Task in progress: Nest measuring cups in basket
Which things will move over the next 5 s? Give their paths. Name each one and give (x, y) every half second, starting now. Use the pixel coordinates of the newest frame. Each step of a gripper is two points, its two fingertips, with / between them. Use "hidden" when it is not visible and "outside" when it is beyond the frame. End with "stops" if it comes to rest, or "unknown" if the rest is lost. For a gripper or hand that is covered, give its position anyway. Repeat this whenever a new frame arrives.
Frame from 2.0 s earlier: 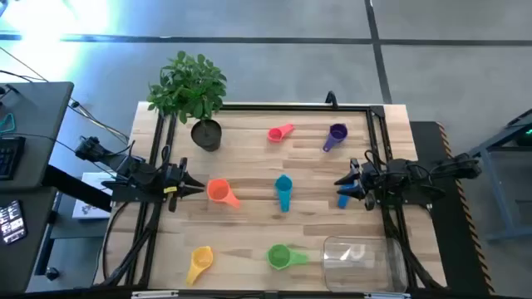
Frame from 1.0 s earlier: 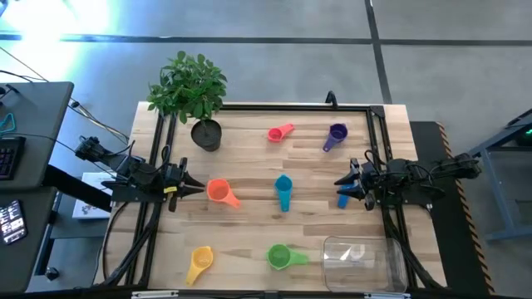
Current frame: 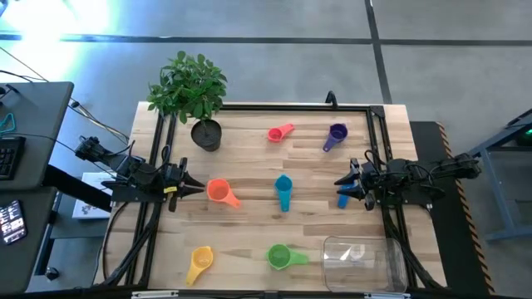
robot's left gripper: (204, 187)/(203, 191) (204, 187)/(203, 191) (204, 187)/(203, 191) (204, 187)/(203, 191) (205, 184)/(204, 187) (205, 183)/(204, 186) (205, 179)/(205, 182) stops
robot's right gripper: (336, 192)/(334, 185) (336, 192)/(334, 185) (336, 192)/(334, 185) (336, 192)/(334, 185) (336, 192)/(334, 185) (336, 184)/(334, 178) (355, 154)/(352, 148) (374, 142)/(369, 136) (335, 152)/(334, 146) (306, 172)/(307, 165) (289, 203)/(290, 196)

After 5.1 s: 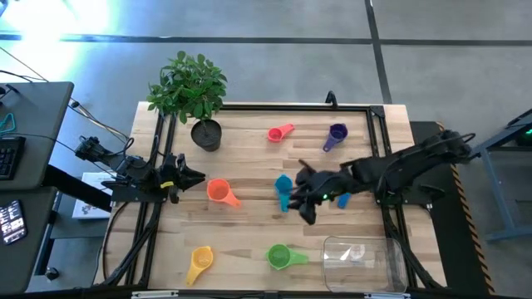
green measuring cup: (285, 257) (285, 257) (285, 257) (285, 257) (285, 257) (286, 256) (286, 254) (277, 247) (251, 217) (235, 177) (229, 163)
robot's left gripper: (205, 177)/(205, 179) (205, 176)/(205, 179) (205, 176)/(205, 179) (205, 176)/(205, 179) (205, 177)/(205, 179) (205, 177)/(205, 179) (205, 177)/(205, 179) (205, 177)/(205, 179) (205, 176)/(205, 179) (204, 172)/(203, 175) (198, 165)/(198, 168)
robot's right gripper: (288, 209)/(289, 202) (288, 229)/(289, 222) (285, 241)/(285, 233) (281, 249)/(280, 241) (282, 250)/(282, 243) (283, 248)/(284, 241) (284, 245)/(284, 245) (274, 239)/(274, 239) (252, 207)/(252, 207) (241, 166)/(241, 166) (236, 154)/(236, 154)

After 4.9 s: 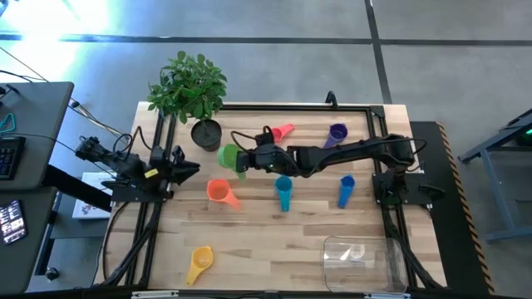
green measuring cup: (231, 159) (221, 177) (221, 187) (223, 191) stops
robot's left gripper: (199, 166)/(199, 169) (197, 164)/(196, 167) (197, 164)/(196, 167) (198, 164)/(197, 167) (198, 165)/(197, 168) (198, 165)/(197, 168) (198, 165)/(197, 167) (198, 165)/(197, 168) (197, 163)/(196, 166) (193, 154)/(192, 157) (202, 148)/(202, 151)
robot's right gripper: (238, 153)/(238, 153) (224, 169)/(224, 169) (226, 179)/(226, 179) (227, 181)/(227, 181) (228, 182)/(229, 182) (226, 182)/(230, 181) (221, 183)/(225, 180) (230, 173)/(234, 170) (260, 158)/(264, 155) (279, 149)/(283, 145) (291, 125)/(295, 120)

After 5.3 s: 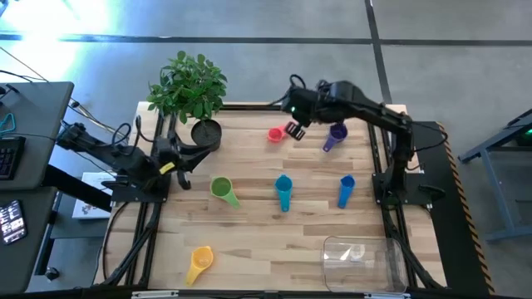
purple measuring cup: (336, 136) (336, 136) (336, 136) (336, 136) (336, 136) (336, 136) (336, 136) (336, 136) (336, 138) (333, 139) (321, 142)
robot's left gripper: (209, 147)/(210, 150) (212, 138)/(213, 141) (211, 132)/(213, 134) (211, 129)/(213, 132) stops
robot's right gripper: (300, 111)/(303, 106) (312, 96)/(315, 92) (332, 95)/(335, 92) (343, 110)/(347, 107) (338, 127)/(342, 125) (333, 128)/(339, 126) (328, 132)/(334, 131) (327, 134)/(333, 133) (329, 135)/(329, 135) (325, 140)/(325, 140) (315, 142)/(315, 142)

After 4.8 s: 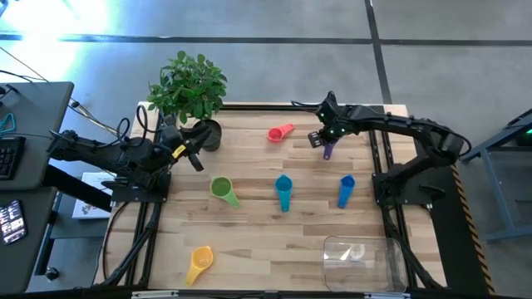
purple measuring cup: (330, 140) (307, 145) (284, 149) (276, 152) (267, 154) (254, 159) (231, 168) (221, 177) (220, 182) (221, 187) (225, 189)
robot's left gripper: (209, 127)/(211, 129) (211, 134)/(213, 137) (217, 156)/(218, 159) (215, 176)/(215, 179) (213, 178)/(213, 181) (208, 181)/(208, 184) (199, 190)/(200, 193) (187, 199)/(188, 200) stops
robot's right gripper: (321, 140)/(321, 140) (300, 146)/(300, 146) (281, 147)/(281, 147) (272, 146)/(272, 146) (266, 154)/(266, 154) (252, 161)/(253, 161) (225, 170)/(225, 170) (218, 177)/(218, 177) (215, 184)/(215, 184) (218, 190)/(218, 190) (221, 190)/(221, 190)

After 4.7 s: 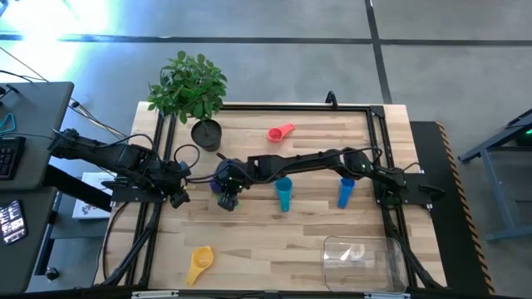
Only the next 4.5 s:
green measuring cup: (224, 191) (226, 190) (227, 190) (228, 189) (230, 189) (232, 189) (234, 188) stops
purple measuring cup: (223, 189) (226, 189) (227, 189) (228, 189) (230, 188) (232, 188) (235, 188) (240, 186) stops
robot's right gripper: (219, 189)/(219, 189) (222, 190)/(222, 190) (224, 190)/(224, 190) (225, 190)/(225, 189) (226, 188)/(226, 187) (228, 189)/(229, 188) (230, 190)/(230, 189) (235, 185)/(236, 184) stops

